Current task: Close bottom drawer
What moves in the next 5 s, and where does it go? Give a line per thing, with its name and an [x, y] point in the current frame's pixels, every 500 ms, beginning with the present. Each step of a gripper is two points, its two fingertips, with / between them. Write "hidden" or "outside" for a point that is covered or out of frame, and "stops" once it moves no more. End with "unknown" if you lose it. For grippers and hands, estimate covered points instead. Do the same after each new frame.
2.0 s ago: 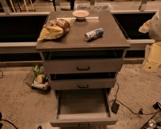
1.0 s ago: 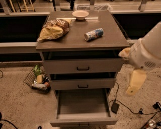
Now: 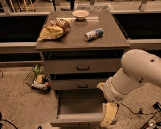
robot gripper: [97, 86]/[102, 125] [96, 88]/[101, 126] [91, 95]/[97, 127] [86, 105]/[93, 128] [83, 112]/[90, 128] [82, 116]/[89, 128] [84, 117]/[91, 128] [89, 121]/[95, 128] [91, 128]/[96, 128] [94, 128]/[97, 128] [95, 128]/[97, 128]

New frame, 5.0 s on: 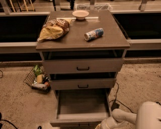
grey drawer with black handle: [83, 108] [83, 108] [83, 108] [83, 108] [83, 107] [83, 106] [83, 106] [83, 102] stops
robot gripper: [95, 128]/[97, 128] [94, 128]/[96, 128] [93, 128]/[95, 128] [92, 127]/[94, 128] [92, 125]/[94, 128] [92, 124]/[94, 128] [92, 121]/[96, 128] [93, 116]/[99, 128] [93, 117]/[96, 128] [94, 117]/[95, 124] [96, 114]/[97, 116]

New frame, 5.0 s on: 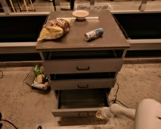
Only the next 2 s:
grey drawer with black handle: [83, 101] [83, 99] [83, 96] [83, 95] [83, 93]
robot gripper: [96, 114]/[97, 116] [97, 110]/[98, 112] [99, 106]/[98, 112] [100, 102]/[99, 115] [101, 98]/[99, 118]

